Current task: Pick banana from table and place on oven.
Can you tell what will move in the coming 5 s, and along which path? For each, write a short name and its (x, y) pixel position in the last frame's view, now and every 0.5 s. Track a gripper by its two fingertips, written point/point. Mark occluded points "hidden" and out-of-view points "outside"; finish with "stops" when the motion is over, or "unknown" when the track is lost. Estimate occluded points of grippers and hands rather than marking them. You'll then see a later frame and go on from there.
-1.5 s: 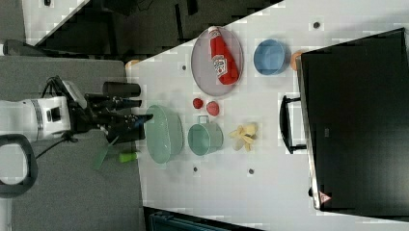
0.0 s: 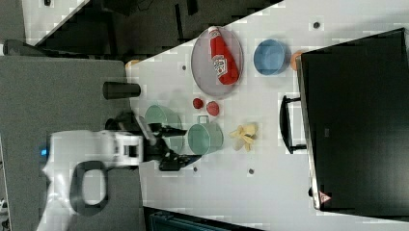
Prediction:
black robot gripper: (187, 132)/(201, 156) (212, 130)/(227, 150) (228, 136)/(242, 153) (230, 138)/(240, 149) (206, 134)/(214, 144) (183, 130)/(189, 138) (194, 131)/(200, 139) (232, 137)/(239, 145) (273, 142)/(281, 151) (327, 146)/(332, 155) (322, 138)/(339, 151)

